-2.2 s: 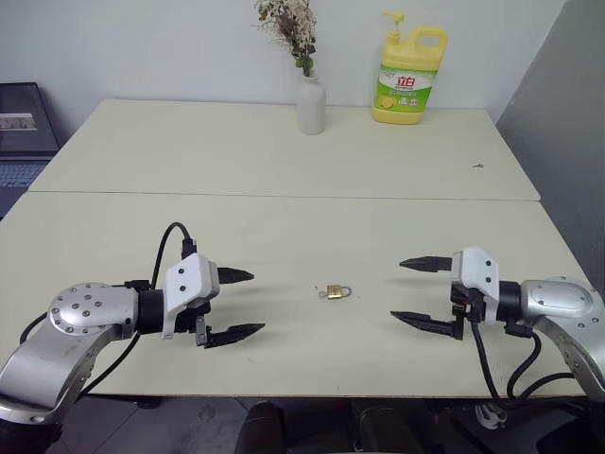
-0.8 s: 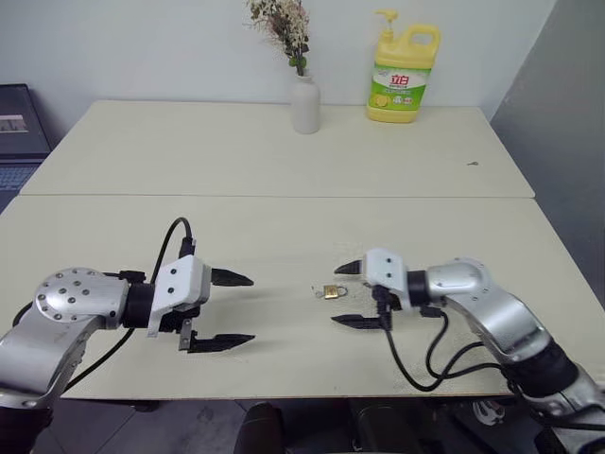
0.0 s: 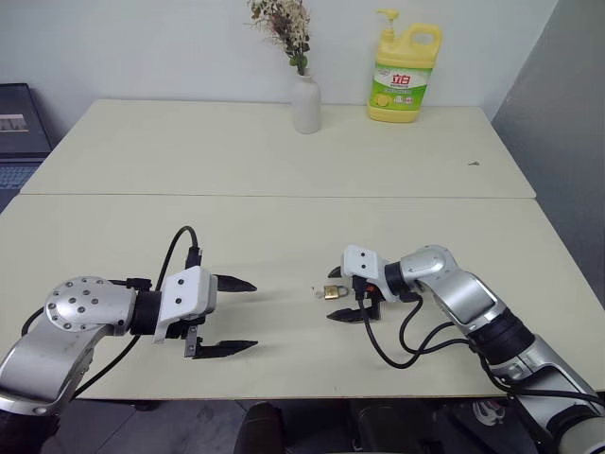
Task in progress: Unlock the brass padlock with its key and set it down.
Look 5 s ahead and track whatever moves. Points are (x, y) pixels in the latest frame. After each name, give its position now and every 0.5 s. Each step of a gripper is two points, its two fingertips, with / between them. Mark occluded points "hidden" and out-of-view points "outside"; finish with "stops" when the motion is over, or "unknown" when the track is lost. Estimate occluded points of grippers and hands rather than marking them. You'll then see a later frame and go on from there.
brass padlock: (335, 291) (334, 292) (360, 274) (374, 250) (366, 232) (360, 225) stops
small silver key: (320, 294) (318, 294) (343, 273) (356, 248) (348, 232) (342, 224) stops
left gripper: (257, 288)/(258, 342) (260, 288)/(262, 341) (275, 264)/(285, 309) (294, 237)/(308, 276) (309, 217)/(322, 256) (324, 204)/(336, 242) (336, 203)/(346, 233) (340, 223)/(341, 225) (341, 222)/(341, 225) (343, 219)/(343, 222) (342, 212)/(345, 226)
right gripper: (327, 276)/(326, 316) (324, 283)/(323, 303) (351, 265)/(349, 280) (365, 241)/(363, 257) (358, 223)/(357, 239) (352, 215)/(351, 232) (348, 215)/(348, 233) stops

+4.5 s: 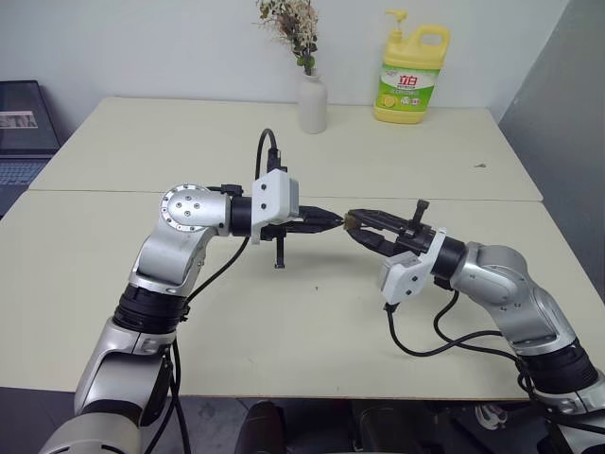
brass padlock: (356, 222) (356, 223) (356, 223) (355, 223) (354, 223) (354, 223) (353, 224) (351, 230) (351, 239) (349, 245) (349, 249)
left gripper: (343, 219)/(343, 222) (342, 212)/(345, 226) (341, 205)/(346, 229) (344, 205)/(351, 232) (351, 213)/(356, 231) (354, 220)/(357, 228) (351, 222)/(354, 230) (348, 227)/(352, 236) (348, 235)/(351, 244) (348, 240)/(351, 250) (348, 244)/(351, 255)
right gripper: (348, 212)/(347, 230) (347, 213)/(347, 231) (347, 213)/(347, 232) (346, 214)/(347, 234) (344, 215)/(346, 236) (354, 214)/(352, 240) (365, 219)/(360, 244) (359, 238)/(357, 242) (362, 232)/(362, 236) (359, 242)/(359, 245) (358, 246)/(358, 248)

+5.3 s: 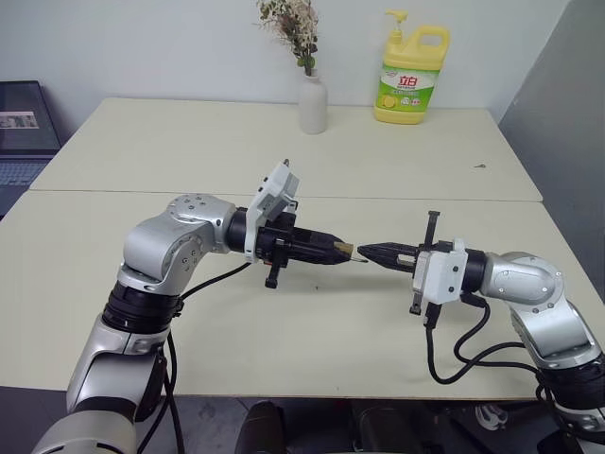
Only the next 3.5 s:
brass padlock: (349, 252) (349, 252) (348, 254) (340, 256) (337, 272) (324, 274) stops
left gripper: (348, 246)/(351, 257) (348, 246)/(350, 257) (348, 245)/(350, 256) (339, 249)/(343, 258) (336, 266)/(339, 273) (332, 261)/(343, 275) (293, 243)/(308, 276) (252, 253)/(264, 295)
right gripper: (357, 247)/(357, 250) (356, 252)/(356, 254) (354, 256)/(354, 259) (393, 254)/(389, 283) (382, 267)/(376, 324) (378, 270)/(374, 327) (384, 268)/(378, 322) (391, 263)/(382, 313)

